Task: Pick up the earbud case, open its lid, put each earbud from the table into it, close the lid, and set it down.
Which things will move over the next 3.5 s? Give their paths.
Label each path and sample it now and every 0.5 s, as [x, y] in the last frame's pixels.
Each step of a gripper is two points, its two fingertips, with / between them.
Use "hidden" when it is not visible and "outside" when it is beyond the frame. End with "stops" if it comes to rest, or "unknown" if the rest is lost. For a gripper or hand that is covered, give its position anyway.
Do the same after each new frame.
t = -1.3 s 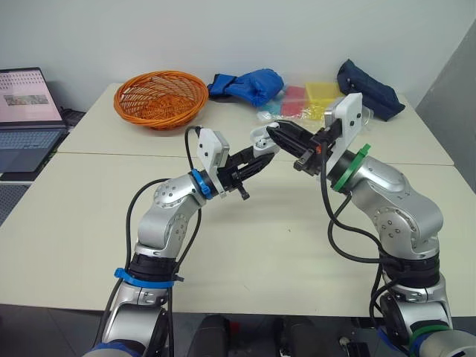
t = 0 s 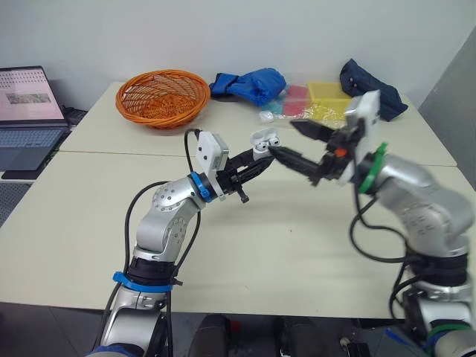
white earbud case: [266, 144] [274, 148] [273, 148] [275, 152] [274, 150] [268, 147] [266, 168] [262, 207]
white earbud: [274, 141] [283, 147] [281, 147] hidden hidden hidden hidden hidden
left gripper: [274, 156]/[266, 147] [283, 160]/[274, 151] [281, 160]/[274, 152] [283, 161]/[275, 152] [282, 157]/[274, 149] [275, 155]/[268, 147] [272, 176]/[267, 170] [269, 211]/[266, 206]
right gripper: [268, 148]/[289, 122] [277, 118]/[280, 114] [269, 126]/[272, 122] [267, 128]/[270, 125] [262, 122]/[266, 119] [279, 126]/[283, 123] [310, 199]/[317, 169] [302, 226]/[309, 189]

